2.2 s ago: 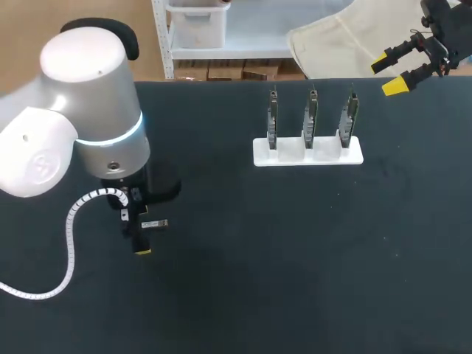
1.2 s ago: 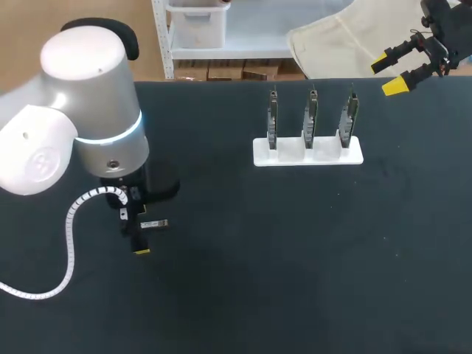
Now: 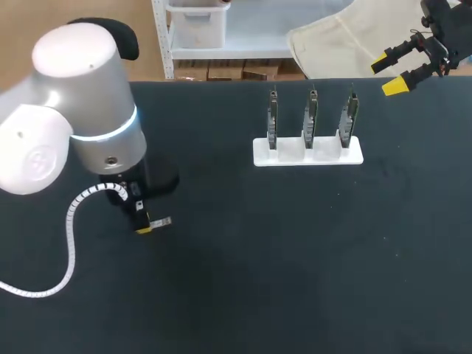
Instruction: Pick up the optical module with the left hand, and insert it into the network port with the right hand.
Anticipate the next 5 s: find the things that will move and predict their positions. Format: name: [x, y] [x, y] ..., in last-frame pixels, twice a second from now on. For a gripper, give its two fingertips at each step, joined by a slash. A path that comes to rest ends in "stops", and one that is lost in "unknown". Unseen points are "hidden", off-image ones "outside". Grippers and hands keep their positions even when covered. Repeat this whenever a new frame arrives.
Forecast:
small silver optical module: [158, 223] [168, 166] [160, 136] [164, 130] [209, 82] [246, 54] [254, 49] [266, 41] [303, 19] [332, 17] [342, 21]
robot's left gripper: [144, 226]/[145, 230] [156, 176]/[157, 180] [147, 144]/[149, 148] [146, 144]/[148, 149] [196, 90]/[197, 95] [240, 60]/[242, 66] [245, 57]/[247, 62] [258, 48]/[259, 53] [297, 25]/[297, 31] [328, 23]/[328, 28] [336, 26]/[337, 30]

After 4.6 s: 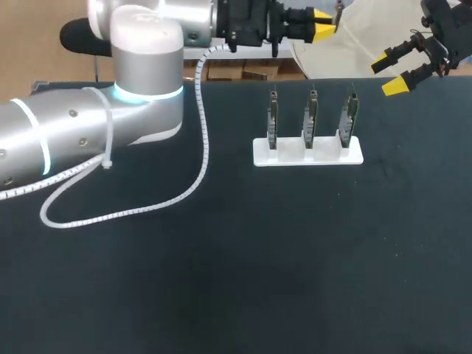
small silver optical module: [338, 16] [343, 23] [348, 30] [353, 40] [358, 48] [362, 57] [362, 61] [363, 65] stops
robot's left gripper: [332, 24]/[332, 28] [337, 27]/[337, 31] [342, 40]/[343, 44] [345, 49]/[346, 52] [351, 57]/[352, 60] [355, 68]/[356, 71] [354, 74]/[355, 77] [356, 76]/[356, 79] stops

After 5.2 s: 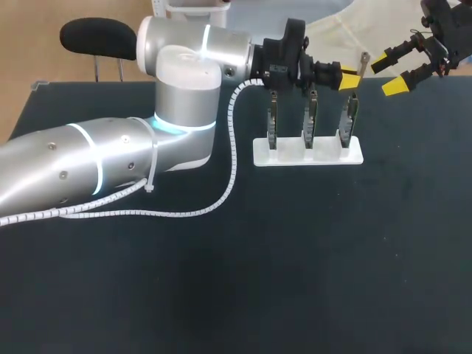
robot's left gripper: [356, 78]/[357, 81] [356, 77]/[357, 80] [356, 77]/[357, 80] [356, 77]/[357, 80] [356, 77]/[357, 80] [356, 77]/[357, 80] [356, 77]/[356, 80] [355, 73]/[358, 85] [355, 67]/[359, 93] [349, 62]/[353, 88] [337, 72]/[342, 95]
robot's right gripper: [383, 90]/[372, 70] [383, 90]/[372, 70] [384, 75]/[373, 53] [372, 69]/[359, 47] [369, 69]/[355, 47] [365, 67]/[354, 48] [360, 59]/[358, 56] stops

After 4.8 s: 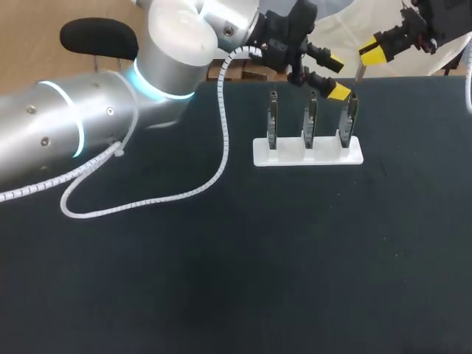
small silver optical module: [361, 69] [363, 69] [365, 69] [367, 70] [367, 70] [367, 70] [366, 73] [360, 76] [359, 78] [358, 81] [357, 84]
robot's right gripper: [361, 59]/[359, 56] [363, 59]/[361, 55] [365, 59]/[363, 55] [366, 61]/[364, 57] [367, 61]/[365, 57] [366, 61]/[364, 57] [365, 64]/[363, 60] [360, 68]/[358, 64] [357, 68]/[355, 65] [357, 72]/[355, 68] [355, 75]/[353, 71]

